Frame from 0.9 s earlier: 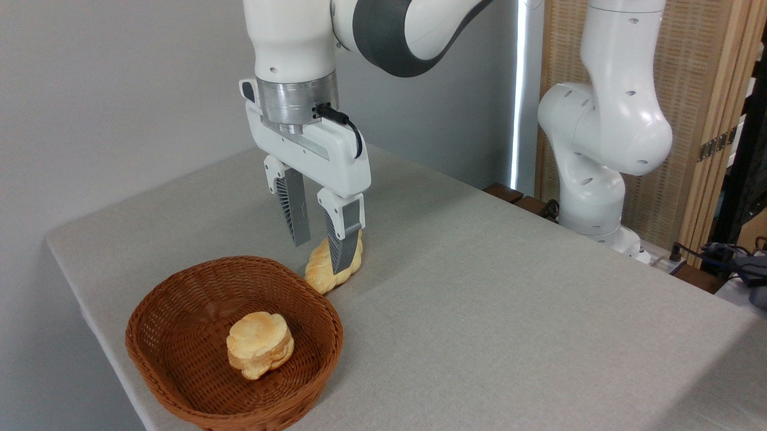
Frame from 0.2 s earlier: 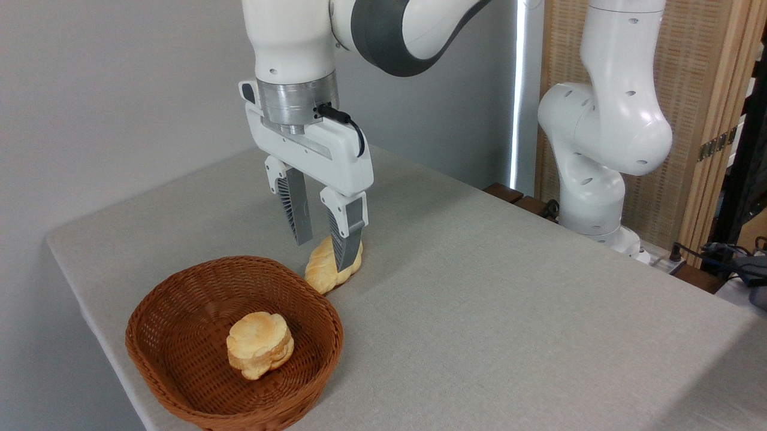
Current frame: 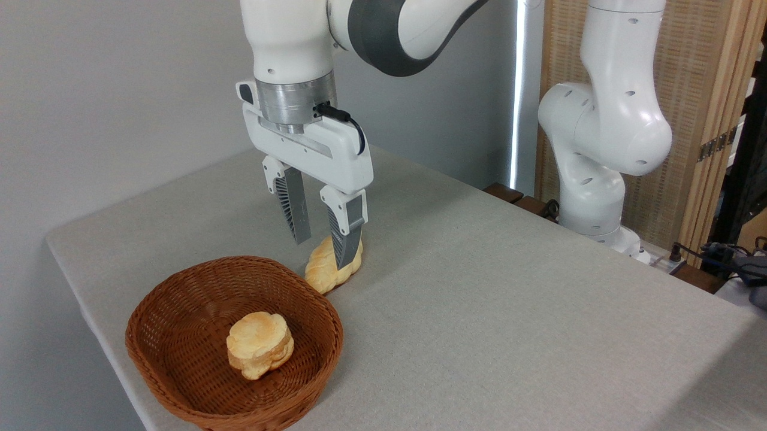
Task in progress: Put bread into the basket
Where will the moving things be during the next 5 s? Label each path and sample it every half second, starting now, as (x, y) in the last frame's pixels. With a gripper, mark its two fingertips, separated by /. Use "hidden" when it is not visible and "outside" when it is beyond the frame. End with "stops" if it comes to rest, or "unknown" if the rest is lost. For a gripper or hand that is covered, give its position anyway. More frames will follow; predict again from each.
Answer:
braided bread loaf: (334, 262) (334, 262) (334, 262) (334, 262) (332, 261) (330, 260) (331, 255) (332, 248) (334, 241) (309, 217) (249, 218)
robot gripper: (302, 242)/(342, 268) (303, 240)/(345, 258) (300, 248)/(344, 259) (300, 262)/(346, 272) (305, 267)/(350, 276) (305, 267)/(350, 276) (306, 261)/(346, 269) (309, 250)/(341, 259) (312, 240)/(336, 248) (286, 211)/(309, 220) (226, 207)/(253, 221)

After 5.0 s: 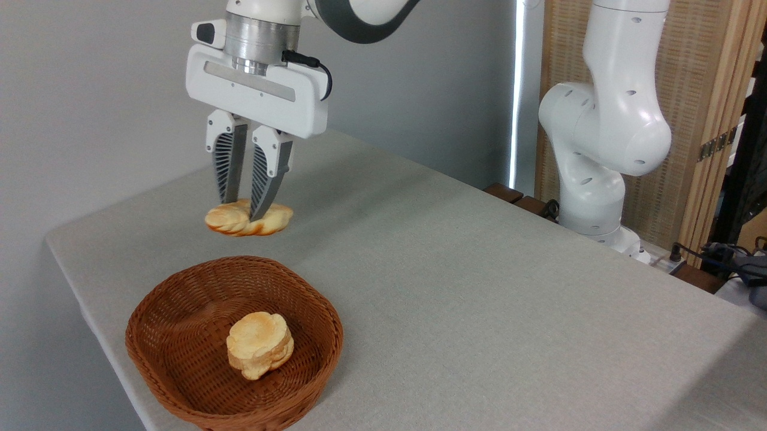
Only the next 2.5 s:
braided bread loaf: (249, 218) (224, 248) (205, 301) (194, 333) stops
robot gripper: (226, 207)/(253, 221) (200, 237)/(231, 253) (188, 254)/(234, 277) (204, 263)/(256, 288) (260, 258)/(304, 280) (290, 251)/(330, 274)

